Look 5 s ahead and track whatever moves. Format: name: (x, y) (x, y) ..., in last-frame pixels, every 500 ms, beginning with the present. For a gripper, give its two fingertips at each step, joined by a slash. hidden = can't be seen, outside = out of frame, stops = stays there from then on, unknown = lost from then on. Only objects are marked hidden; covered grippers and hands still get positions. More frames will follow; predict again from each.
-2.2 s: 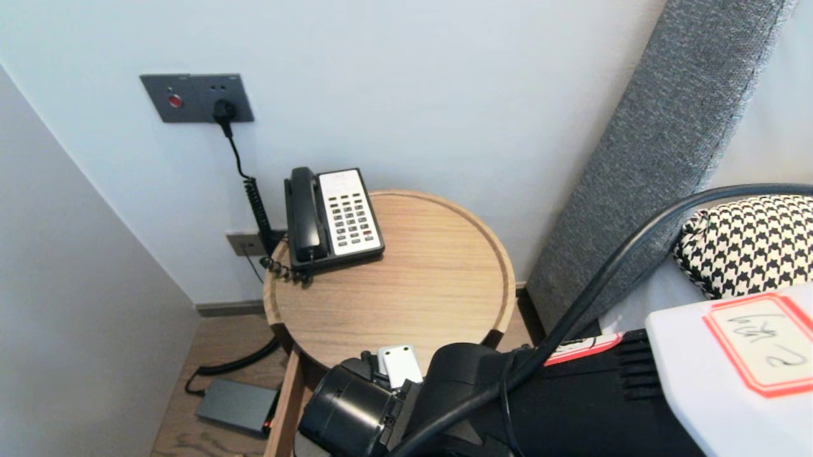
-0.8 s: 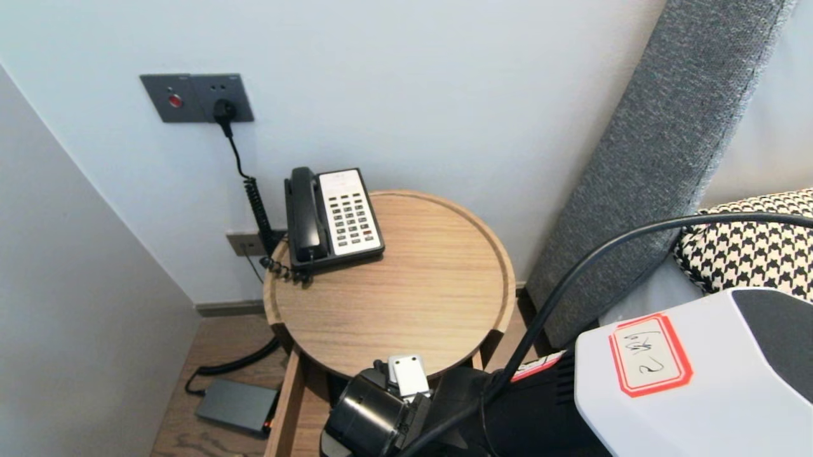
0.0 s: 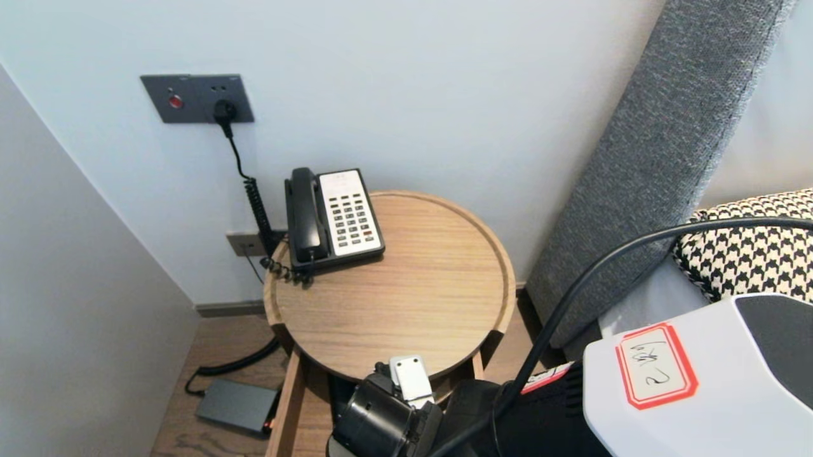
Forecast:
robot's right gripper: (388, 452)/(446, 435) (391, 447)/(449, 427) (386, 444)/(444, 424) (382, 446)/(438, 426) (384, 447)/(440, 427) (382, 448)/(446, 425) (377, 439)/(448, 414) (385, 435)/(462, 405) (441, 411)/(493, 393) (525, 439)/(528, 438) outside

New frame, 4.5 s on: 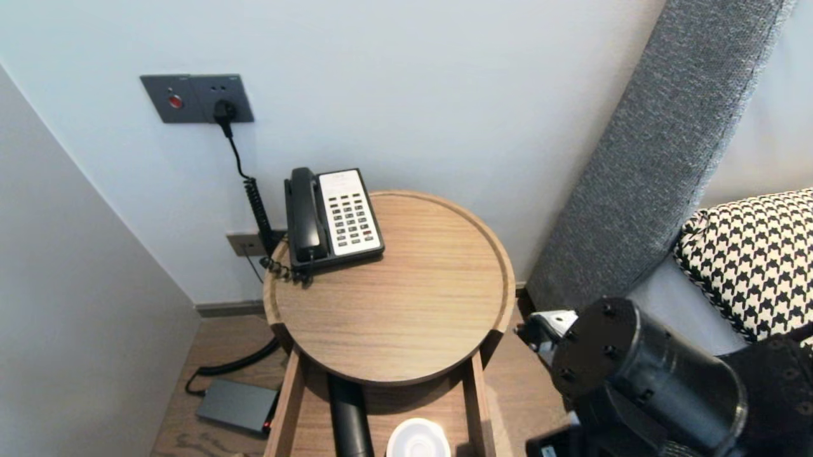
round wooden nightstand drawer: (382, 438) (382, 438) (382, 438) (382, 433) (382, 424) (382, 411) (384, 380) (385, 358) (385, 344) (386, 335) (386, 333)
white round container: (418, 448) (418, 448) (418, 448) (418, 443) (417, 435) (417, 422) (417, 392) (417, 371) hidden hidden hidden
black remote control: (352, 435) (352, 435) (352, 435) (353, 430) (354, 422) (356, 409) (360, 380) (363, 359) hidden hidden hidden
robot's right gripper: (532, 452)/(535, 450) outside outside outside outside outside (495, 419)/(497, 418) (484, 398)/(487, 397) (478, 381)/(480, 380) (477, 374)/(479, 373) (473, 369)/(475, 369)

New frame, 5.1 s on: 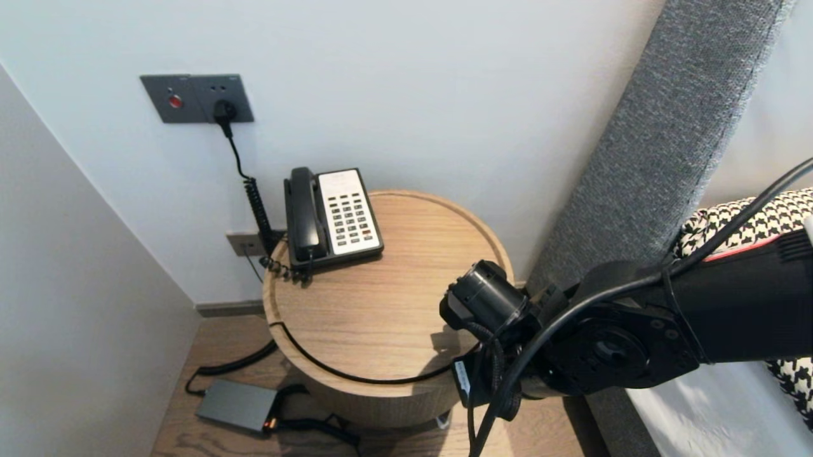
robot's right gripper: (473, 371)/(476, 370) (505, 406)/(508, 405) (586, 396)/(589, 396) (686, 347)/(688, 347) (778, 310)/(781, 310) (797, 443)/(801, 443) outside outside outside outside outside

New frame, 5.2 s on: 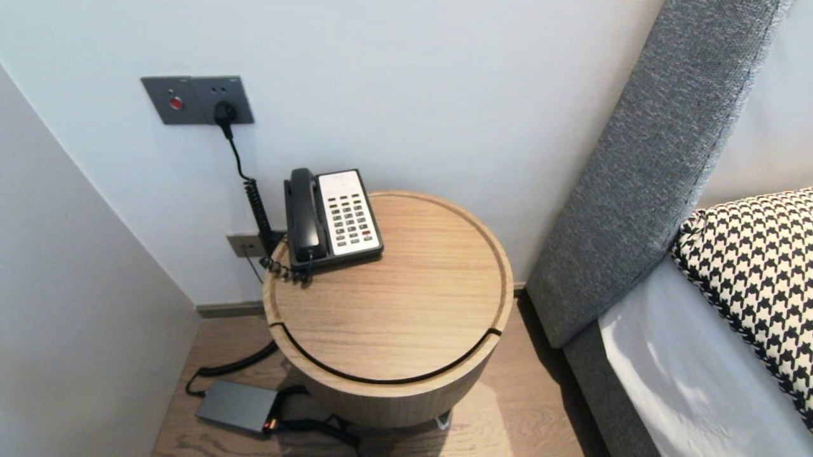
robot's left gripper: outside outside outside outside outside outside outside outside outside (22, 318)/(23, 317) (162, 327)/(163, 326)

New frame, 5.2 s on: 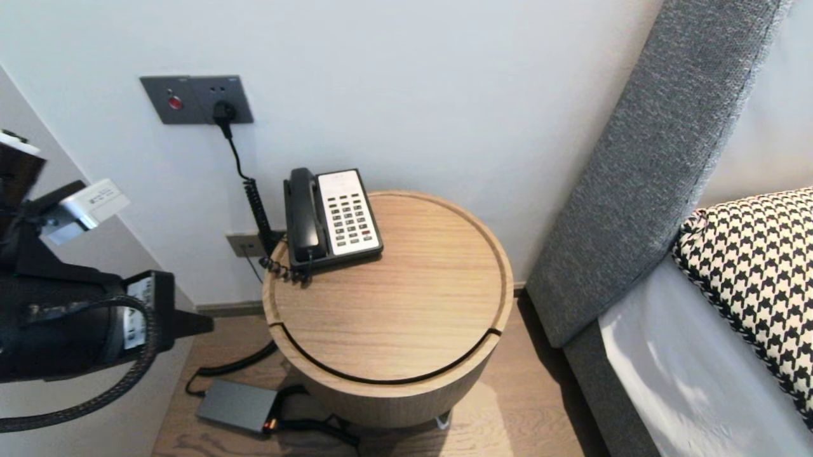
round wooden nightstand drawer: (386, 333) (386, 333) (386, 333) (386, 333) (386, 336) (385, 350) (384, 378) (383, 407) (382, 428) (382, 435) (382, 438)
white round container: hidden hidden hidden hidden hidden hidden (415, 389) (416, 418) (417, 438) (417, 446) (418, 449)
black remote control: hidden hidden hidden hidden hidden hidden (360, 378) (356, 406) (353, 426) (352, 433) (351, 436)
robot's left gripper: (211, 325)/(212, 325) (275, 348)/(277, 348) (300, 353)/(302, 353) (319, 358)/(321, 358) (320, 371)/(321, 371) (318, 389)/(319, 389) (311, 419)/(312, 419) outside outside outside outside

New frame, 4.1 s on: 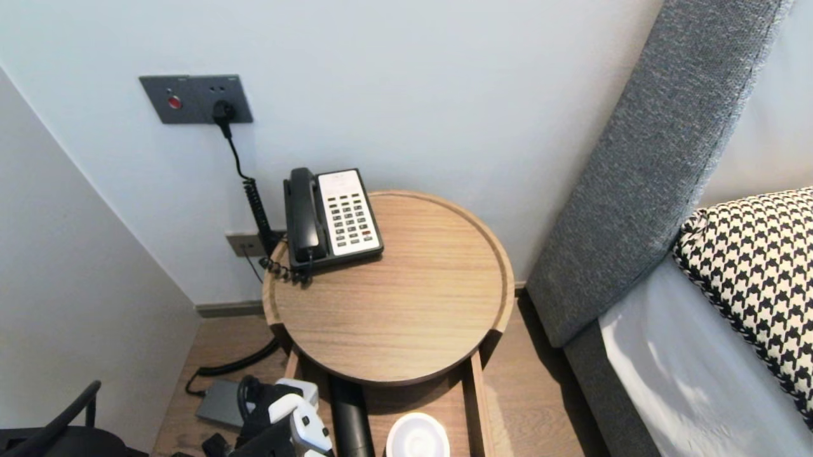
robot's left gripper: outside outside outside outside (308, 445)/(310, 445) (271, 446)/(273, 446) outside (264, 456)/(277, 456) outside/(327, 456) outside/(362, 452) outside

